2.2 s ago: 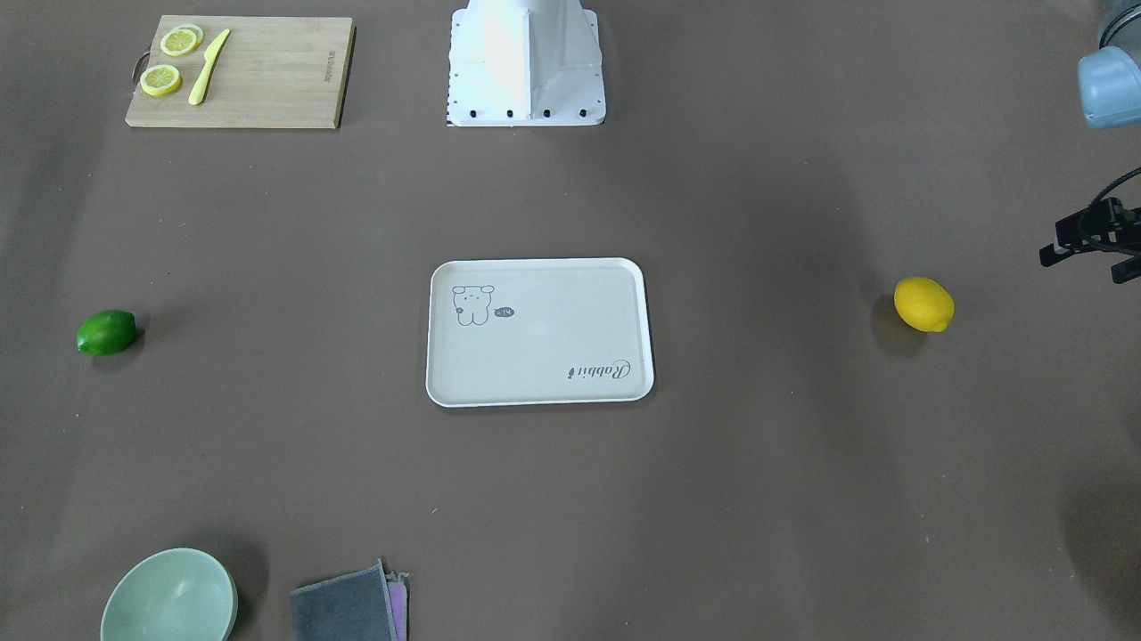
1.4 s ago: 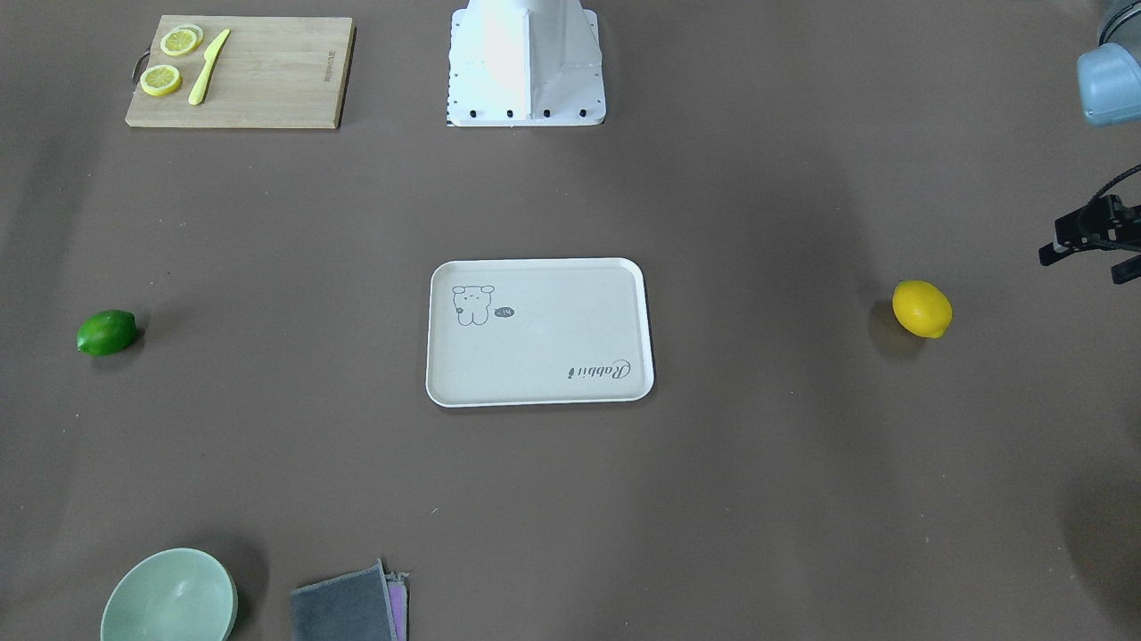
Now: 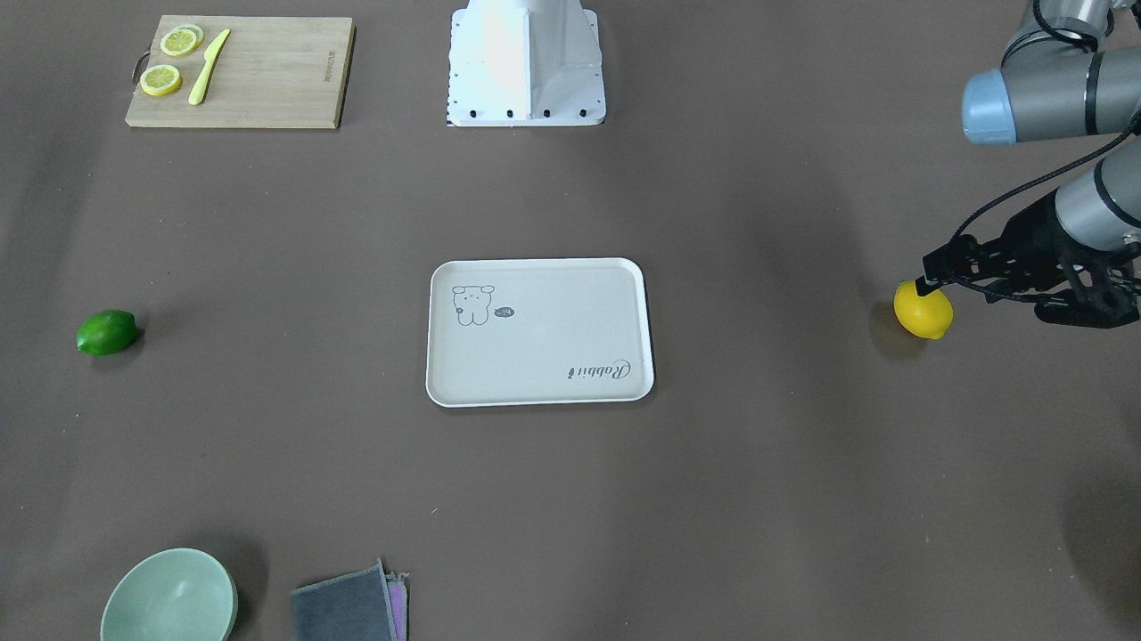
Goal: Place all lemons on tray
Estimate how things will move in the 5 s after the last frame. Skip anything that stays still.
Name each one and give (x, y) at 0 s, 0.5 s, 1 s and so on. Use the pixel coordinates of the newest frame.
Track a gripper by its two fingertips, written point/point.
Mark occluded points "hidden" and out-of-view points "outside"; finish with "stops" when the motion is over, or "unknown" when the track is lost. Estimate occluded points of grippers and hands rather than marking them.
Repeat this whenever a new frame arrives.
yellow lemon: (924, 310) (924, 310) (924, 310) (923, 309) (922, 308) (919, 308) (914, 308) (900, 305) (886, 302) (801, 286) (673, 261)
robot's left gripper: (984, 297)/(921, 290) (943, 296)/(881, 294) (962, 292)/(902, 295) (973, 294)/(914, 301) (972, 304)/(916, 312) (944, 300)/(893, 312) (941, 301)/(889, 312) (928, 301)/(879, 310) (903, 297)/(865, 303) (832, 288)/(793, 295) (684, 250)/(643, 259)

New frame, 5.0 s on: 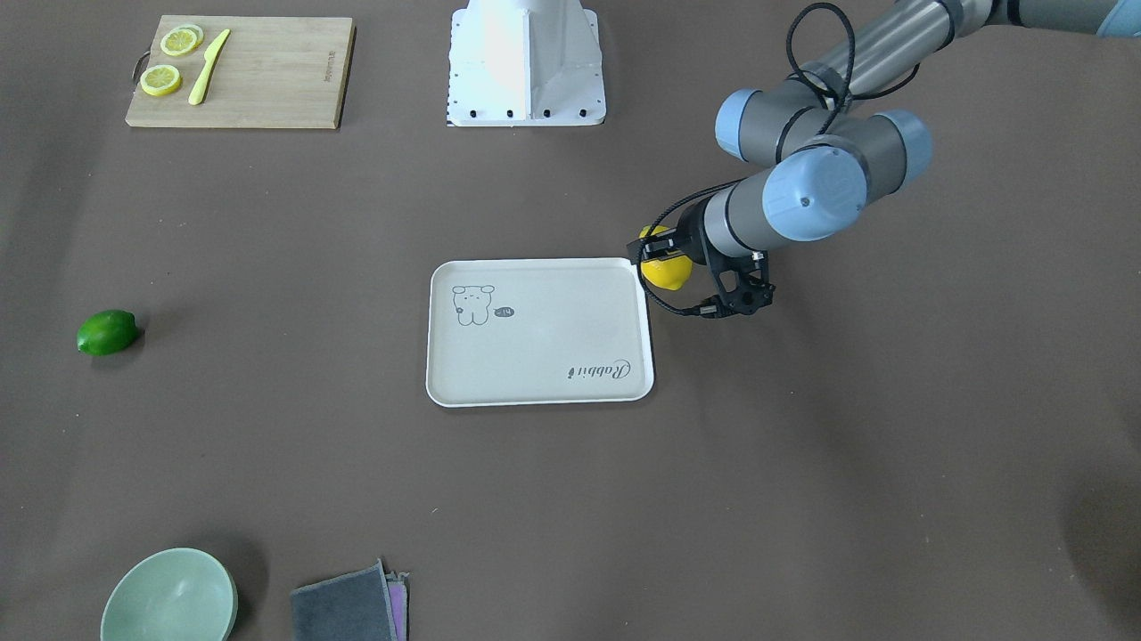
yellow lemon: (665, 260) (626, 272) (592, 282) (571, 288) stops
robot's left gripper: (678, 250)/(638, 258) (623, 255)/(583, 264) (623, 255)/(571, 266) (665, 284)/(613, 301) (804, 342)/(752, 359) (954, 370)/(896, 368) (1046, 364)/(984, 352) (1069, 352)/(1007, 340) stops
robot's right gripper: outside outside outside outside outside outside (14, 214)/outside (78, 255)/(9, 243) (131, 311)/(69, 295) (133, 331)/(73, 312) (126, 337)/(69, 317)

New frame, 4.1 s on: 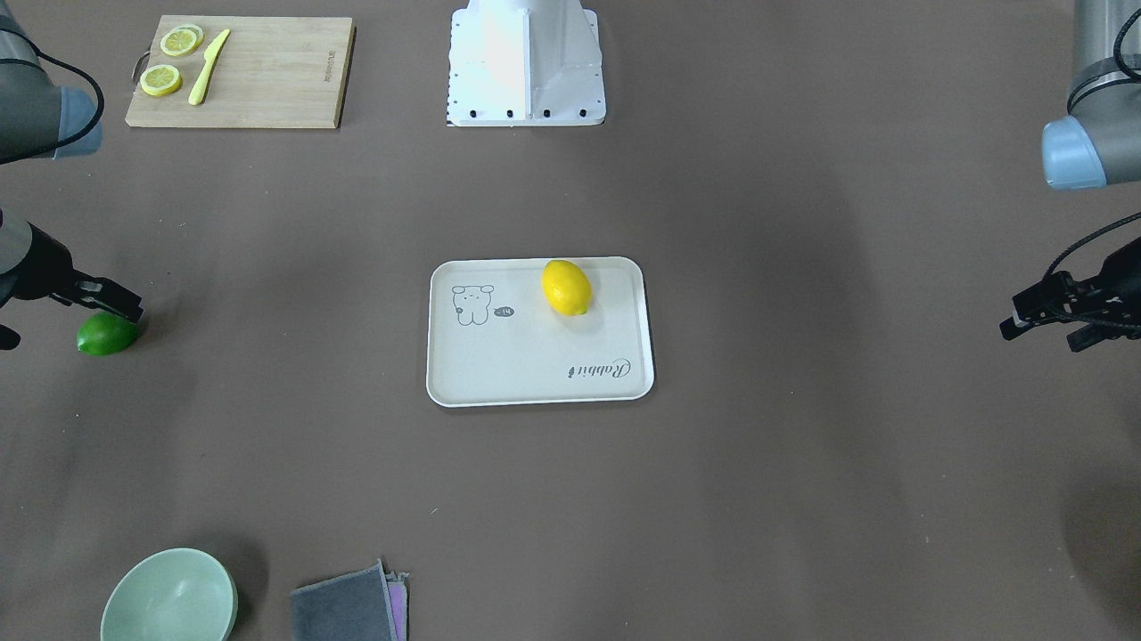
green lime: (107, 333) (108, 333) (110, 333) (124, 331) (195, 321) (345, 289) (449, 274) (486, 283) (515, 291) (507, 295) (495, 298)
robot's left gripper: (1070, 345)/(1006, 334) (1068, 345)/(1005, 333) (1065, 345)/(1003, 333) (1064, 344)/(1002, 333) (1066, 343)/(1004, 333) (1065, 343)/(1002, 333) (1064, 341)/(1001, 332) (1062, 342)/(1000, 332) (1061, 340)/(999, 330) (1064, 335)/(1000, 323) (1138, 324)/(1068, 309)
robot's right gripper: (134, 315)/(72, 299) (132, 331)/(72, 312) (127, 337)/(70, 317) (138, 333)/(102, 321) (221, 319)/(182, 310) (388, 280)/(348, 282) (476, 263)/(438, 270) (506, 269)/(453, 279) (490, 280)/(428, 292) (328, 289)/(255, 306) (112, 289)/(26, 308)

